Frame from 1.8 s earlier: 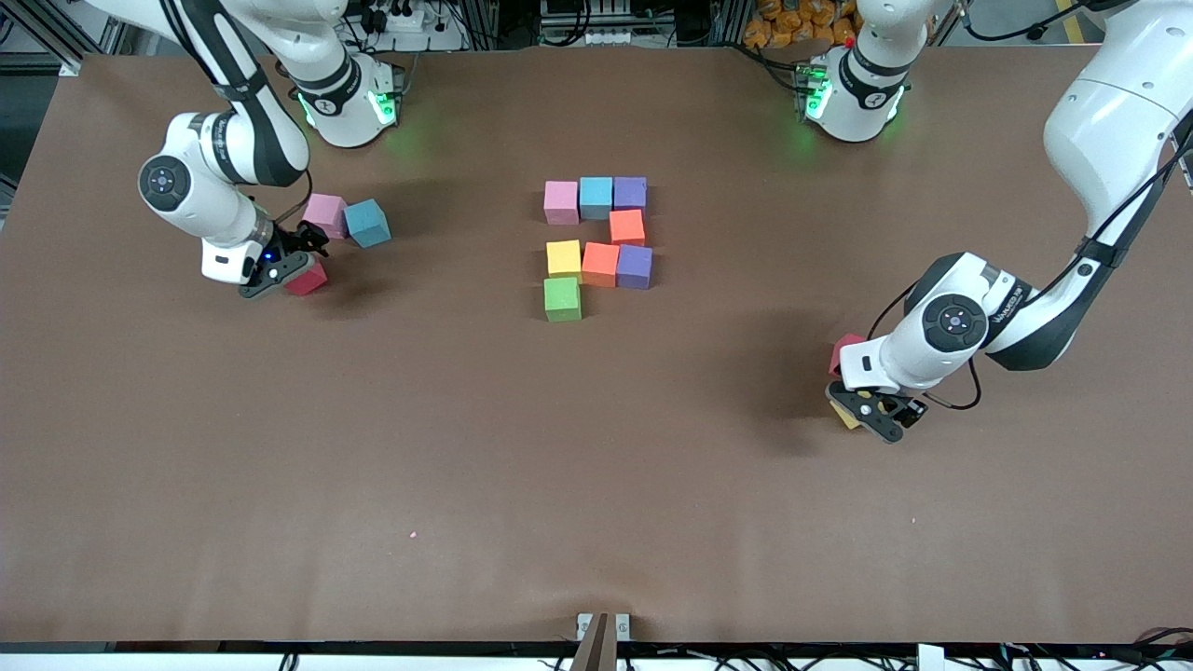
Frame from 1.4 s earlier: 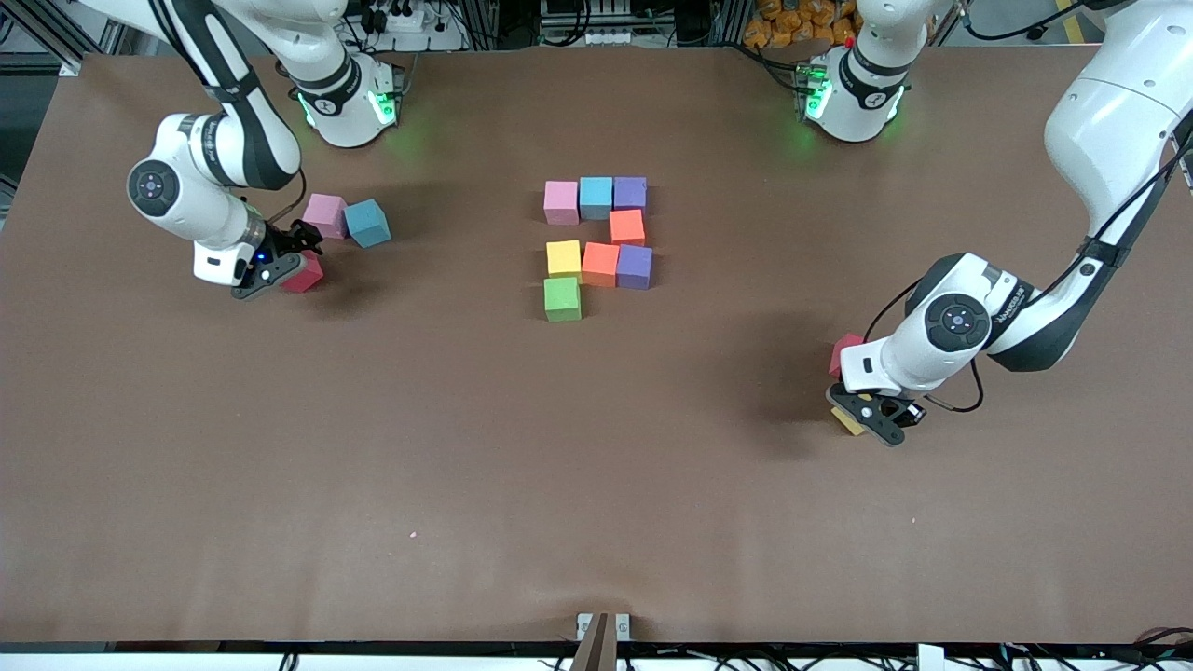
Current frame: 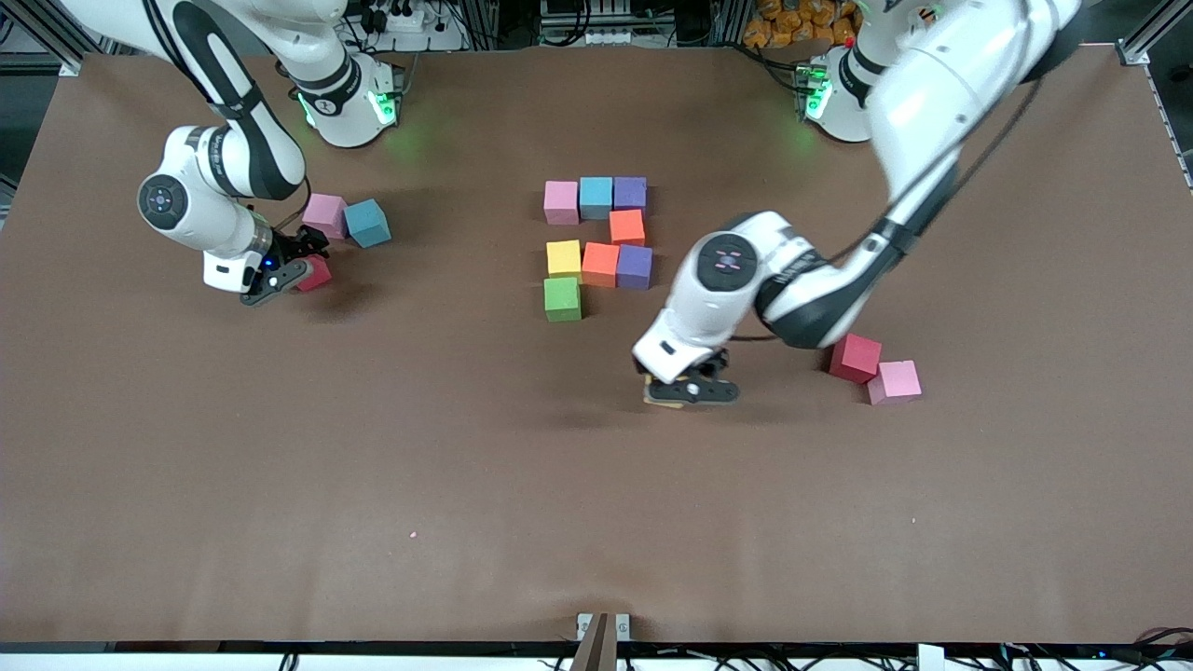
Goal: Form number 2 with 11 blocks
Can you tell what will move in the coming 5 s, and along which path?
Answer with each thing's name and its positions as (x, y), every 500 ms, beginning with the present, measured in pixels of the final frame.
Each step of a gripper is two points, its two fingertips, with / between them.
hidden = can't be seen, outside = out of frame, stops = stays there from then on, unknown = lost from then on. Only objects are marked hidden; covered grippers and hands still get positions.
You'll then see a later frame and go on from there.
yellow block: (665, 388) (610, 363) (587, 350) (576, 343) (573, 340) (571, 338) (568, 337) stops
red block: (308, 270) (309, 270) (305, 275) (297, 292) (298, 314) (306, 328) (311, 338) (305, 342) (303, 347) (311, 350) (315, 354)
robot's left gripper: (651, 377)/(682, 378) (593, 357)/(620, 347) (564, 344)/(589, 331) (557, 339)/(583, 327) (557, 337)/(582, 327) (554, 335)/(581, 326) (552, 332)/(578, 325) (551, 331)/(578, 325) (550, 329)/(578, 325) (544, 325)/(579, 321) (534, 326)/(581, 320)
robot's right gripper: (284, 278)/(323, 254) (288, 277)/(326, 254) (298, 279)/(322, 264) (272, 297)/(298, 281) (288, 325)/(314, 305) (289, 337)/(314, 316) (298, 350)/(323, 328) (287, 352)/(311, 328) (289, 357)/(312, 333) (294, 362)/(317, 337) (298, 364)/(321, 339)

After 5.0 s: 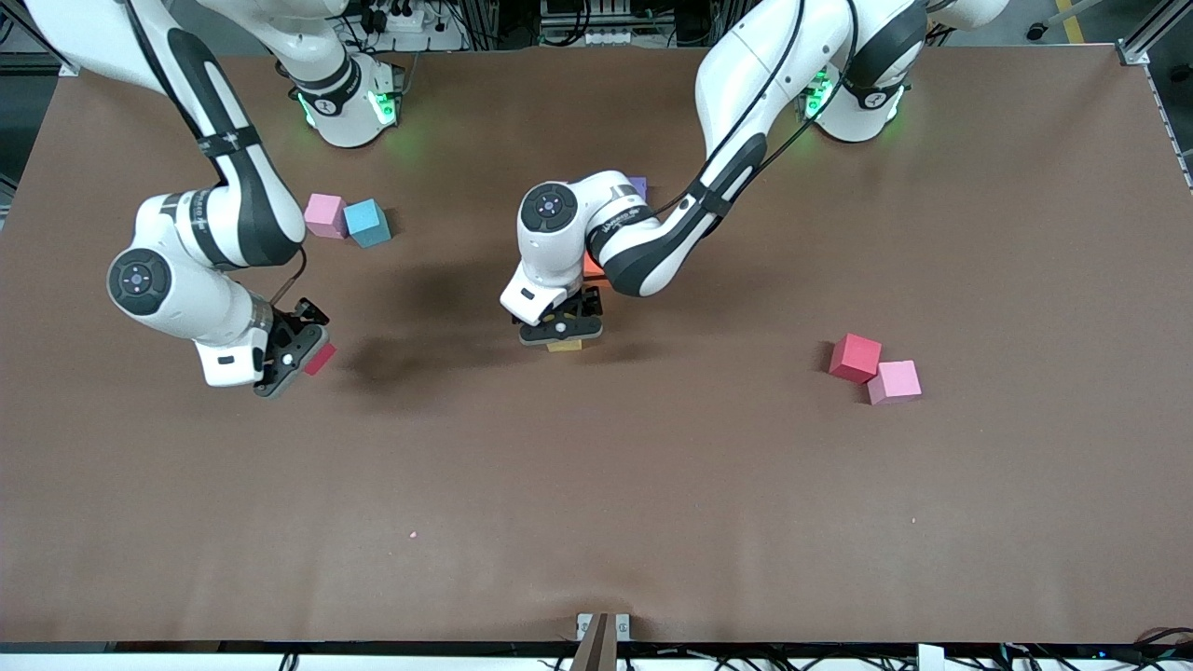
red block: (315, 354) (386, 359) (457, 364) (527, 352) (588, 335) (603, 329) stops
robot's left gripper: (533, 326)/(581, 320) (539, 335)/(591, 326) (647, 363)/(703, 345) (796, 374)/(856, 355) (899, 373)/(959, 364) (908, 375)/(963, 368) (884, 392)/(935, 383) (875, 393)/(923, 384) (868, 390)/(915, 382) (875, 390)/(905, 384) (885, 400)/(915, 395)
robot's right gripper: (299, 365)/(322, 339) (353, 385)/(372, 356) (437, 385)/(451, 354) (534, 364)/(542, 333) (593, 353)/(595, 323) (618, 335)/(618, 307) (610, 341)/(610, 313) (606, 344)/(606, 316) stops

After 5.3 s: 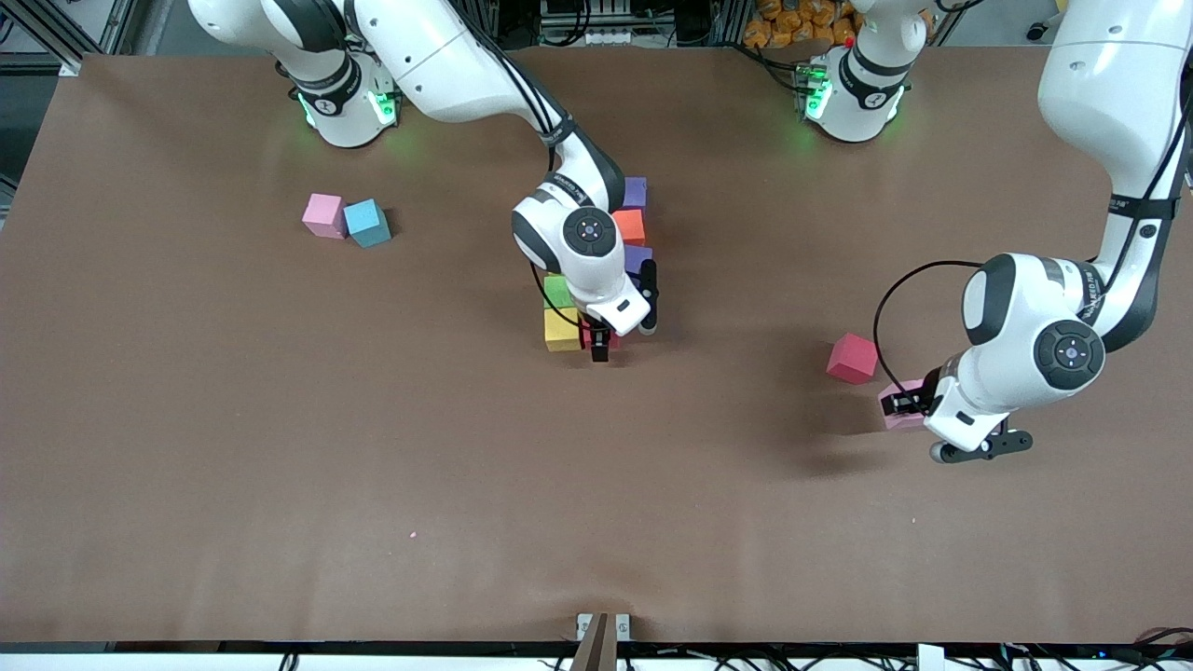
pink block: (904, 404) (833, 401) (756, 381) (709, 359) (670, 341) (652, 333) (642, 331) stops
robot's left gripper: (891, 410)/(924, 404) (829, 411)/(860, 398) (749, 390)/(772, 367) (705, 370)/(719, 343) (664, 350)/(668, 323) (653, 344)/(653, 316) (640, 344)/(639, 317) (637, 345)/(636, 318) (633, 347)/(633, 320) (631, 355)/(630, 310) (626, 365)/(624, 319)
robot's right gripper: (601, 354)/(602, 311) (602, 355)/(603, 312) (594, 346)/(596, 301) (572, 346)/(575, 297) (456, 368)/(476, 313) (289, 355)/(333, 297) (138, 327)/(208, 295) (113, 265)/(183, 263) (72, 266)/(143, 267) (59, 284)/(131, 288) (48, 279)/(119, 284)

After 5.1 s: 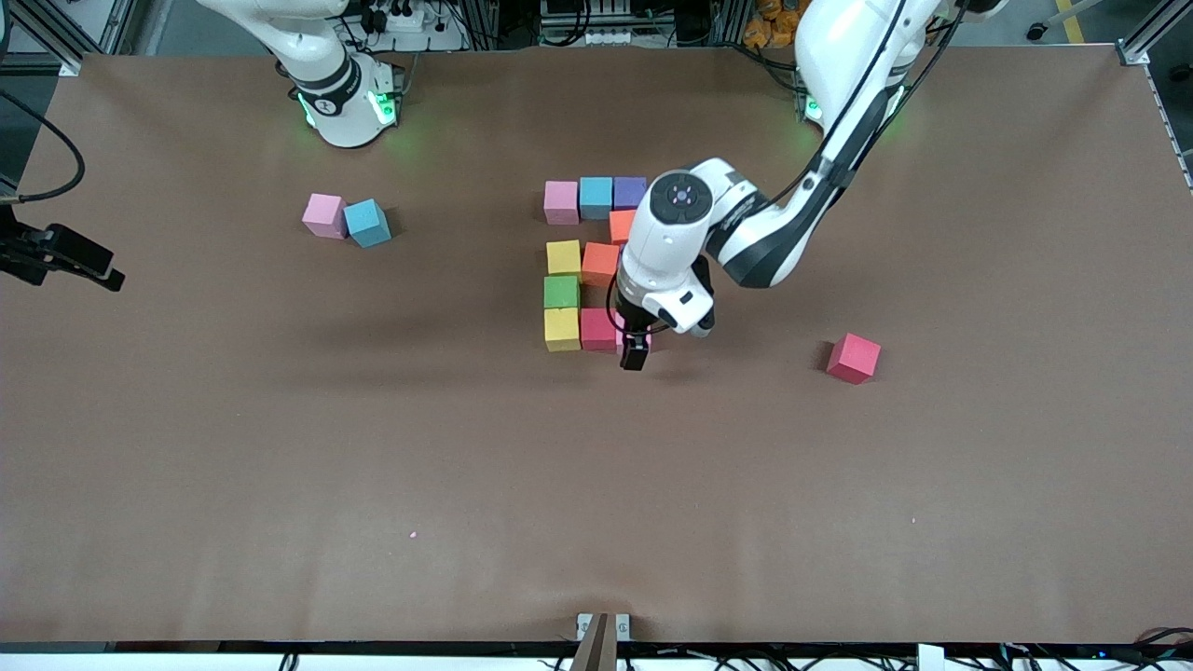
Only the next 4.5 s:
robot's left gripper: (626, 364)/(624, 316) (670, 365)/(676, 314) (771, 389)/(798, 339) (877, 378)/(929, 339) (937, 352)/(1003, 328) (983, 291)/(1062, 280) (1017, 248)/(1101, 241) (1013, 245)/(1098, 242) (1008, 236)/(1091, 233) (998, 235)/(1079, 233)
robot's right gripper: (48, 279)/(119, 284) (46, 273)/(118, 279) (38, 271)/(112, 278) (21, 259)/(97, 267) (37, 267)/(112, 274) (60, 281)/(133, 286) (56, 280)/(129, 286) (39, 279)/(114, 286) stops

